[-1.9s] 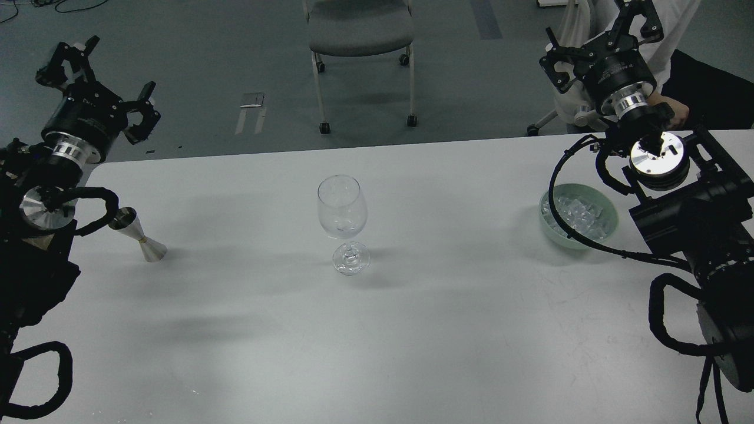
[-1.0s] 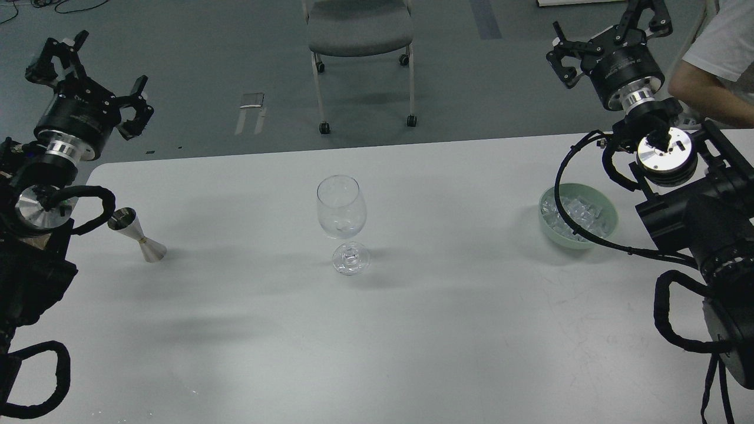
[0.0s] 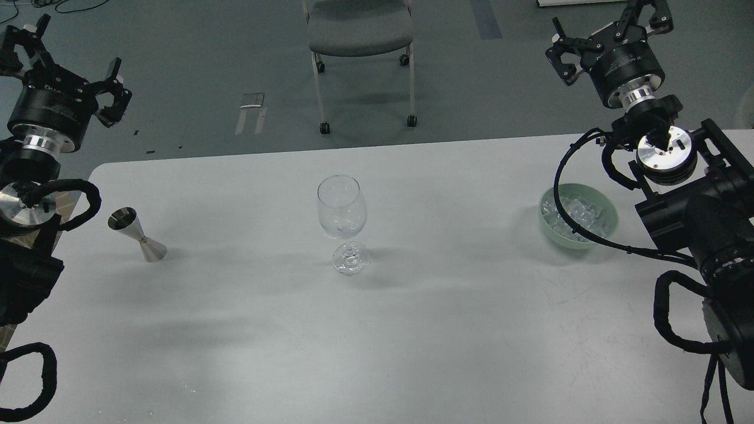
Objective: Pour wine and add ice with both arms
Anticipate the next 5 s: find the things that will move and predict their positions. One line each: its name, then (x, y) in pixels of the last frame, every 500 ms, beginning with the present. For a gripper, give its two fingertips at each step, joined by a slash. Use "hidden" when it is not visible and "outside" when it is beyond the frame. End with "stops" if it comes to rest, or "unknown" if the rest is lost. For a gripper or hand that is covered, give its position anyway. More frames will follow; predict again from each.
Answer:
robot's left gripper: (51, 19)/(116, 57) (35, 3)/(105, 47) outside/(66, 85) (53, 127)/(73, 168) (71, 149)/(93, 191) outside/(69, 235) (89, 243)/(148, 268) (127, 242)/(181, 264) (97, 239)/(152, 250) (87, 249)/(137, 255) (97, 240)/(143, 244)
robot's right gripper: outside/(558, 20) outside/(558, 24) outside/(568, 21) outside/(580, 21) outside/(595, 21) outside/(592, 21) outside/(592, 37) (652, 4)/(590, 42) (653, 14)/(592, 51) (658, 19)/(598, 56) (658, 22)/(598, 58)

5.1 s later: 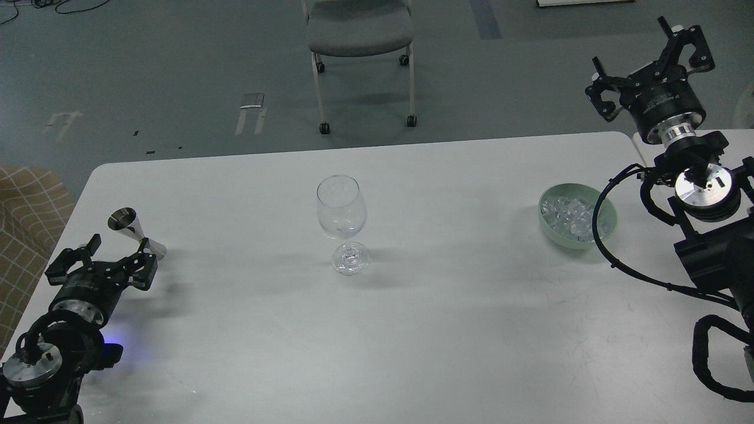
steel jigger: (138, 234) (138, 234) (138, 234) (138, 234) (138, 234) (138, 234) (138, 234) (141, 233) (142, 215) (142, 195) (155, 188)
robot's left gripper: (97, 238)/(144, 242) (106, 236)/(150, 239) (112, 238)/(150, 240) (117, 232)/(154, 233) (121, 228)/(160, 229) (119, 224)/(160, 225) (129, 219)/(160, 220) (140, 216)/(158, 217) (147, 207)/(149, 207) (148, 191)/(148, 191) (159, 176)/(159, 176)

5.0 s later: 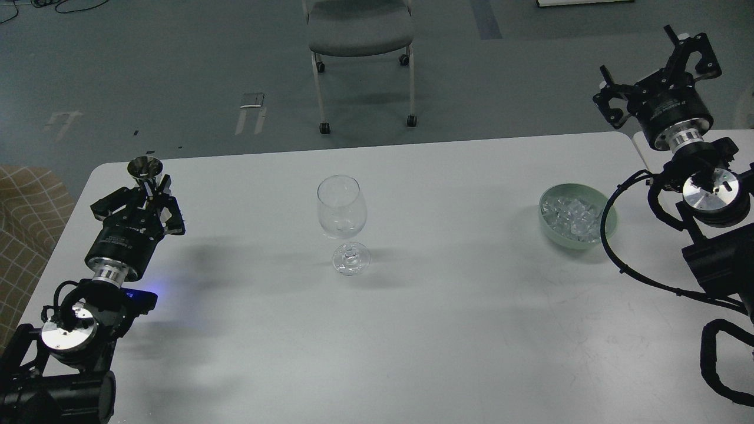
steel jigger: (152, 187) (178, 193) (198, 198) (222, 190) (246, 181) (264, 181) (281, 183) (285, 182) (286, 177) (289, 171) (291, 167)
robot's left gripper: (157, 175)/(157, 175) (200, 187)/(200, 187) (208, 188)/(208, 188) (198, 182)/(198, 182) (253, 170)/(253, 170) (276, 166)/(276, 166) (298, 173)/(298, 173) (299, 170)/(299, 170) (304, 163)/(304, 163) (303, 160)/(303, 160) (308, 152)/(308, 152)
robot's right gripper: (661, 31)/(602, 68) (666, 51)/(609, 85) (667, 55)/(610, 89) (670, 58)/(612, 93) (671, 57)/(614, 91) (672, 55)/(614, 90) (672, 54)/(614, 89) stops

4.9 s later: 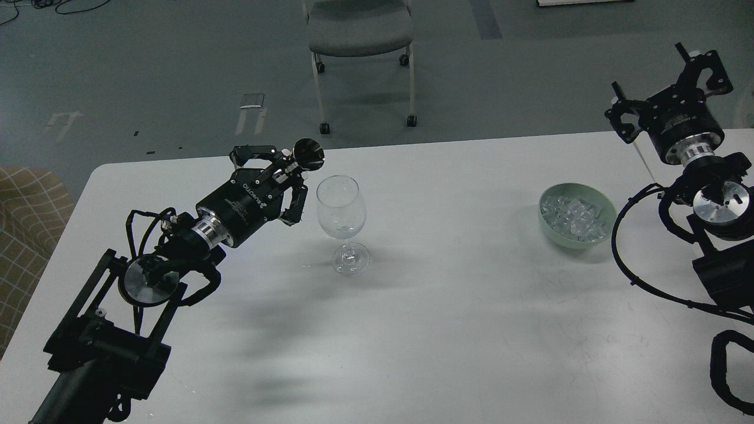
steel jigger: (291, 167) (290, 164) (293, 158) (290, 150) (283, 140) (282, 137) (290, 142) (296, 141) (290, 140) stops
robot's left gripper: (306, 153)/(306, 153) (306, 149)/(306, 149) (306, 139)/(306, 139) (309, 137)/(309, 137) (301, 126)/(301, 126) (296, 119)/(296, 119) (303, 121)/(303, 121) (310, 127)/(310, 127) (303, 124)/(303, 124) (297, 124)/(297, 124) (305, 126)/(305, 126)
robot's right gripper: (676, 50)/(617, 85) (676, 50)/(617, 85) (675, 49)/(617, 84) (680, 46)/(620, 82) (684, 41)/(624, 77) (686, 36)/(625, 72) (689, 34)/(628, 71) (697, 35)/(634, 72) (703, 32)/(640, 69) (710, 29)/(646, 67) (715, 25)/(650, 63)

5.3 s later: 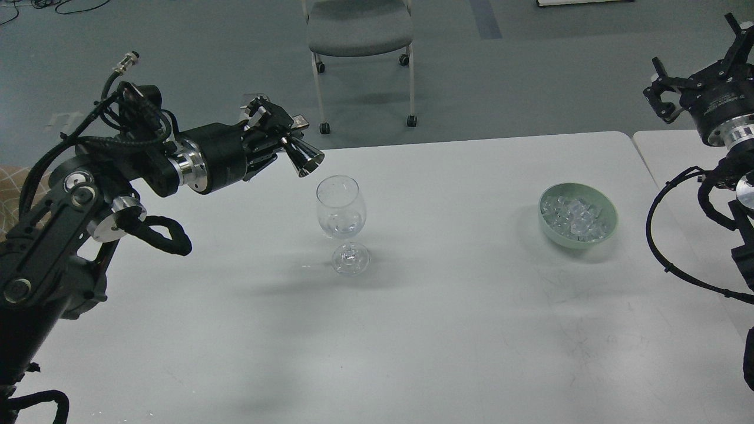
steel jigger: (291, 141) (278, 112) (219, 124) (195, 166) (189, 183) (182, 190) (178, 194) (173, 196) (171, 200) (171, 208) (170, 212)
robot's left gripper: (303, 126)/(303, 126) (290, 89)/(290, 89) (237, 105)/(237, 105) (209, 151)/(209, 151) (189, 177)/(189, 177) (184, 181)/(184, 181) (181, 184)/(184, 185) (174, 189)/(181, 191) (167, 189)/(181, 193) (160, 190)/(185, 197) (151, 189)/(189, 199)
robot's right gripper: (725, 21)/(658, 60) (723, 26)/(657, 64) (716, 50)/(654, 87) (715, 55)/(653, 92) (702, 59)/(644, 97) (701, 57)/(643, 95) (701, 59)/(643, 97) (702, 57)/(644, 95) (698, 57)/(641, 96) stops

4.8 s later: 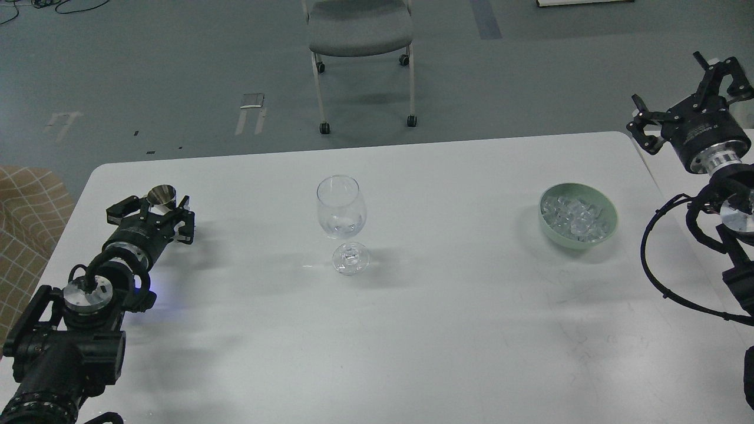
robot's left gripper: (160, 191)/(185, 198) (144, 181)/(187, 193) (133, 149)/(182, 166) (115, 99)/(170, 130) (53, 44)/(120, 86) (20, 131)/(88, 172) (11, 152)/(78, 196) outside/(65, 155) outside/(62, 144) outside/(67, 147) outside/(69, 152)
robot's right gripper: (695, 59)/(638, 97) (695, 60)/(639, 98) (694, 61)/(637, 100) (695, 53)/(637, 92) (697, 32)/(637, 75) (694, 27)/(634, 73) (653, 45)/(622, 97) (586, 63)/(610, 92) (563, 129)/(606, 123) (571, 190)/(607, 174) (573, 215)/(603, 199)

